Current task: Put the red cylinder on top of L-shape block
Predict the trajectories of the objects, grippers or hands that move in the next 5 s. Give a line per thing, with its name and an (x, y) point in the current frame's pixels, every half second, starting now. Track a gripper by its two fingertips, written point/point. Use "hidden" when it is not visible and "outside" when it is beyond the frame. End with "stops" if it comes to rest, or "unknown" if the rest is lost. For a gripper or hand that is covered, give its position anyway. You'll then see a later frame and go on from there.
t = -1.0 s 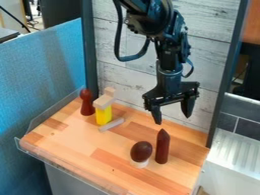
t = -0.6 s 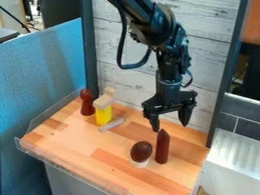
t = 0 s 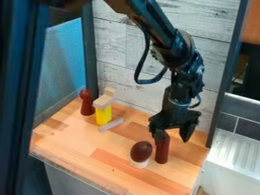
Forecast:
red pointed cylinder: (162, 147) (164, 146) (170, 146) (160, 121) (143, 97) (122, 83) (113, 81) (110, 84) (105, 85) stops
black robot gripper: (160, 146)/(185, 142) (160, 147)/(183, 145) (165, 148)/(181, 146) (155, 122)/(169, 116) (138, 97)/(151, 88) (118, 82)/(131, 75) (110, 80)/(122, 75) (107, 83)/(119, 77) (102, 84)/(114, 78) stops

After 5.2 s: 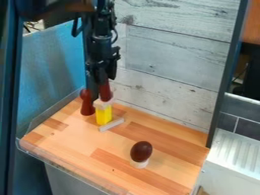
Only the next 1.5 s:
black robot gripper: (102, 85)/(113, 80) (101, 85)/(112, 80) (100, 86)/(114, 79) (97, 88)/(118, 78)

